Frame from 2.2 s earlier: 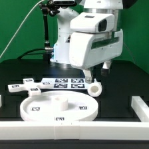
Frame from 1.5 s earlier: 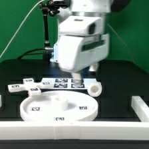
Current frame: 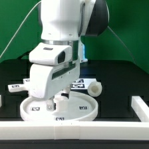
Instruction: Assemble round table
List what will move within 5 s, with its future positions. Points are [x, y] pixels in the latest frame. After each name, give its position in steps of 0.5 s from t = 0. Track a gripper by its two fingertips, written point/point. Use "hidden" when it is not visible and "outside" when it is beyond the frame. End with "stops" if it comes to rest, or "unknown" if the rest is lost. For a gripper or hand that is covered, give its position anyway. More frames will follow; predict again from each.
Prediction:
white round tabletop: [59, 108] [58, 108] [59, 108] [89, 111] [98, 111] stops
gripper: [53, 110]/[64, 101] [55, 109]/[62, 103] [56, 109]/[63, 103] [85, 111]/[90, 105] [95, 111]/[101, 105] [93, 112]/[102, 103] [89, 90]/[102, 84] [88, 87]/[102, 81] [70, 86]/[92, 83] [72, 85]/[95, 84] [77, 85]/[99, 86]

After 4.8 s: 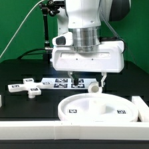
white cylindrical table leg: [95, 88] [95, 88] [95, 88] [95, 88] [95, 88] [94, 88] [94, 88] [96, 71] [97, 70] [98, 69] [99, 69]
gripper: [78, 85]/[99, 86] [78, 84]/[100, 85] [84, 82]/[106, 83] [85, 83]/[107, 84] [86, 88]/[107, 89] [88, 91]/[104, 91] [89, 90]/[102, 90] [90, 76]/[104, 75] [91, 76]/[105, 75] [93, 67]/[108, 66] [91, 67]/[108, 65]

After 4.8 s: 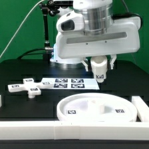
white cylindrical table leg: [99, 68] [98, 70] [98, 75] [99, 80] [99, 83] [98, 84] [98, 87] [99, 89] [99, 89] [97, 89] [95, 88]
gripper: [92, 70]/[107, 69] [90, 70]/[106, 69] [91, 76]/[108, 74] [91, 79]/[108, 78] [91, 83]/[108, 81] [89, 83]/[106, 82] [91, 87]/[107, 86] [91, 88]/[108, 87] [91, 88]/[107, 87] [90, 88]/[107, 87] [87, 86]/[103, 85]

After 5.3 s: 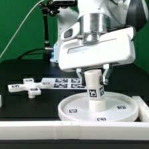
white round tabletop: [98, 108] [93, 110] stops
white cylindrical table leg: [95, 87] [93, 89] stops
gripper: [87, 86]/[101, 84] [86, 81]/[111, 78] [86, 77]/[111, 74] [79, 78]/[105, 75] [88, 78]/[111, 76] [88, 79]/[105, 77] [97, 82]/[101, 77] [100, 82]/[95, 78] [96, 83]/[89, 79] [95, 83]/[90, 79] [94, 82]/[99, 79]

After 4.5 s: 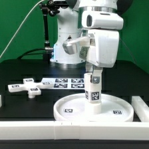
white round tabletop: [94, 111] [94, 110] [94, 110] [97, 109] stops
white cylindrical table leg: [93, 89] [94, 89] [94, 89] [97, 89] [97, 89] [97, 89] stops
gripper: [95, 83]/[90, 79] [94, 82]/[99, 79] [89, 82]/[101, 80] [89, 82]/[106, 81] [90, 82]/[106, 82] [93, 81]/[104, 83] [92, 80]/[111, 82] [90, 81]/[116, 81] [92, 81]/[117, 79] [94, 82]/[113, 79] [103, 83]/[109, 79]

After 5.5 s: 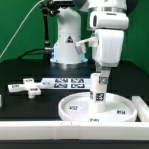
white round tabletop: [98, 109] [98, 110] [98, 110] [98, 109] [97, 107] [97, 106] stops
gripper: [104, 83]/[100, 79] [103, 83]/[98, 79] [102, 82]/[101, 79] [100, 80]/[109, 78] [100, 80]/[111, 79] [98, 81]/[113, 78] [98, 83]/[106, 78] [100, 85]/[98, 79] [99, 85]/[98, 81] [97, 85]/[99, 81] [94, 84]/[104, 81]

